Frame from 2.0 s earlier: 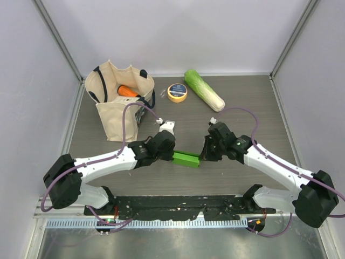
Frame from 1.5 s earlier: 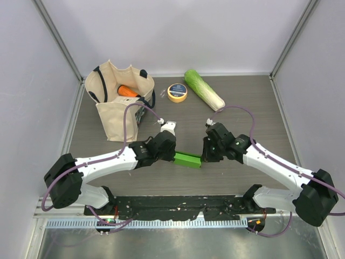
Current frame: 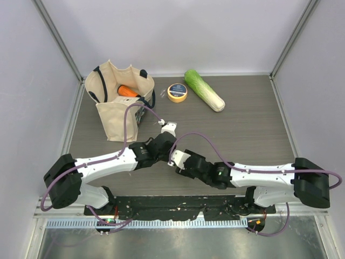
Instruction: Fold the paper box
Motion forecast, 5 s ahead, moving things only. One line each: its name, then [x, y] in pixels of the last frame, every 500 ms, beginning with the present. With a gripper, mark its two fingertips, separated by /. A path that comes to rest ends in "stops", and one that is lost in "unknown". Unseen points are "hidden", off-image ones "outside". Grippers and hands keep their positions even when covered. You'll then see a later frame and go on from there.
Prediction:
green paper box: hidden hidden [186, 157] hidden [186, 149] [186, 148] [186, 148] [187, 147] [187, 146] [188, 144] [190, 145]
robot's left gripper: [175, 155]/[175, 155] [169, 157]/[175, 159] [160, 150]/[168, 150] [170, 142]/[176, 143] [174, 142]/[176, 143] [170, 139]/[177, 140] [175, 136]/[179, 137] [175, 138]/[180, 139] [178, 138]/[178, 138] [173, 144]/[173, 144] [173, 145]/[174, 146]
robot's right gripper: [186, 166]/[191, 156] [187, 162]/[189, 157] [186, 160]/[188, 155] [185, 157]/[188, 153] [185, 157]/[187, 153] [185, 156]/[187, 152] [184, 156]/[187, 152] [184, 156]/[187, 152] [184, 156]/[187, 152] [184, 154]/[186, 150] [184, 153]/[188, 149]

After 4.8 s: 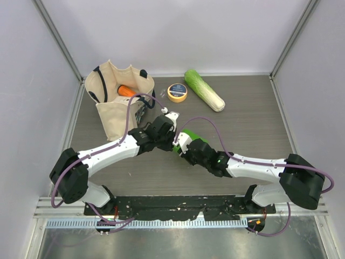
green paper box: [190, 143] [191, 149] [195, 149] [194, 150] [193, 150] [191, 149] [188, 140] [183, 141] [181, 143] [185, 146] [189, 150]
small clear plastic packet: hidden hidden [195, 141] [195, 141] [193, 141] [189, 142] [181, 139] [178, 139] [176, 141] [180, 148] [183, 155]
robot's left gripper: [173, 145]/[173, 145] [170, 145]/[178, 147] [171, 150]/[181, 151] [173, 152]/[183, 151] [175, 154]/[184, 152] [178, 158]/[181, 158] [171, 161]/[176, 160] [152, 150]/[164, 148] [152, 138]/[164, 136] [161, 138]/[172, 139] [161, 144]/[170, 145]
robot's right gripper: [184, 153]/[187, 150] [183, 155]/[192, 147] [206, 131]/[218, 132] [210, 142]/[216, 145] [208, 151]/[212, 154] [207, 149]/[208, 150] [205, 135]/[205, 135] [195, 130]/[195, 130] [193, 131]/[195, 129] [194, 135]/[203, 132] [200, 145]/[210, 142]

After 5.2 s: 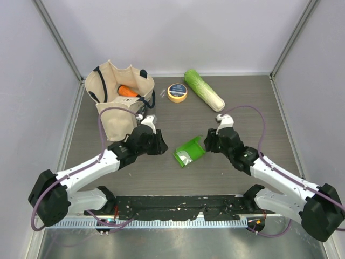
green paper box: [190, 151] [190, 151] [191, 146] [184, 148] [176, 151] [174, 152] [173, 151] [173, 150] [174, 148] [175, 146] [177, 147]
small clear plastic packet: [184, 158] [184, 158] [187, 152] [179, 153] [170, 153] [168, 153] [168, 153] [169, 152] [170, 150] [172, 148] [174, 149]
robot's left gripper: [162, 147]/[168, 147] [172, 161]/[174, 160] [157, 152]/[162, 150] [158, 159]/[166, 157] [153, 155]/[163, 154] [151, 142]/[162, 143] [158, 141]/[166, 144] [162, 140]/[165, 141] [162, 140]/[163, 140] [164, 139]/[165, 139] [166, 142]/[166, 142]
robot's right gripper: [206, 141]/[215, 140] [209, 151]/[212, 151] [204, 151]/[207, 151] [210, 141]/[211, 142] [195, 150]/[199, 150] [190, 151]/[197, 148] [185, 153]/[192, 149] [186, 147]/[190, 145] [188, 144]/[188, 144] [189, 141]/[190, 141] [191, 144]/[191, 144]

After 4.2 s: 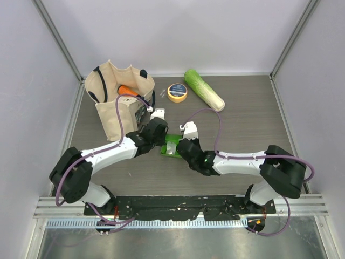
green paper box: [174, 146] [176, 146] [178, 148] [181, 149] [182, 149] [182, 147] [185, 143] [184, 147] [185, 148] [187, 148] [189, 143]
small clear plastic packet: [171, 148] [172, 147] [175, 151] [177, 154] hidden hidden hidden hidden [195, 156] [194, 157] [192, 155]
robot's left gripper: [163, 138]/[163, 138] [166, 141]/[166, 141] [167, 146]/[167, 146] [167, 153]/[167, 153] [168, 154]/[168, 154] [168, 154]/[169, 154] [159, 163]/[171, 165] [167, 131]/[184, 131] [163, 144]/[176, 145] [176, 155]/[183, 155] [181, 157]/[186, 157]
robot's right gripper: [188, 140]/[188, 140] [191, 142]/[191, 142] [192, 148]/[192, 148] [188, 158]/[197, 157] [195, 163]/[206, 162] [187, 149]/[197, 149] [189, 156]/[198, 155] [191, 153]/[201, 152] [194, 145]/[206, 143] [184, 142]/[196, 137] [189, 137]/[196, 134]

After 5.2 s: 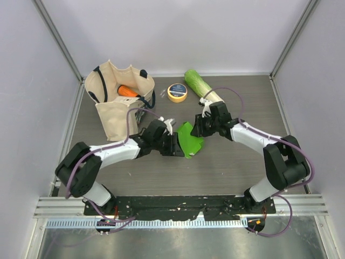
small clear plastic packet: [190, 153] [182, 146] [168, 148] [168, 148] [167, 148] [164, 149] [182, 134] [187, 142] [187, 143] stops
robot's left gripper: [179, 154]/[184, 154] [168, 143]/[174, 143] [167, 146]/[176, 145] [152, 143]/[166, 143] [159, 144]/[170, 145] [159, 145]/[160, 145] [180, 130]/[182, 130] [166, 139]/[178, 138] [172, 145]/[176, 145] [170, 156]/[182, 154] [148, 130]/[156, 128]
robot's right gripper: [192, 134]/[197, 133] [196, 130]/[199, 132] [205, 135]/[213, 137] [203, 134]/[212, 134] [200, 140]/[209, 139] [201, 142]/[210, 142] [204, 139]/[213, 140] [206, 136]/[213, 138] [194, 134]/[200, 135] [201, 123]/[209, 124] [212, 138]/[217, 139]

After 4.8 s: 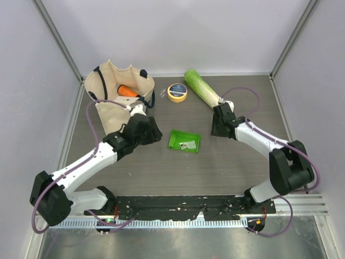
green paper box: [184, 141] [184, 141] [185, 141] [185, 141] [186, 140] [187, 139] [187, 138] [187, 135] [187, 136] [187, 137] [184, 139]
robot's left gripper: [152, 136]/[161, 134] [153, 132]/[160, 131] [165, 137]/[171, 136] [162, 145]/[170, 145] [164, 145]/[173, 144] [165, 141]/[173, 139] [170, 141]/[175, 140] [173, 139]/[173, 139] [168, 138]/[173, 139] [165, 141]/[178, 142] [156, 150]/[169, 150]
robot's right gripper: [214, 133]/[221, 133] [208, 139]/[214, 139] [199, 150]/[203, 151] [195, 146]/[198, 146] [198, 146]/[201, 146] [199, 145]/[201, 145] [198, 144]/[200, 144] [196, 143]/[198, 144] [195, 142]/[196, 143] [195, 142]/[197, 143] [194, 146]/[201, 146]

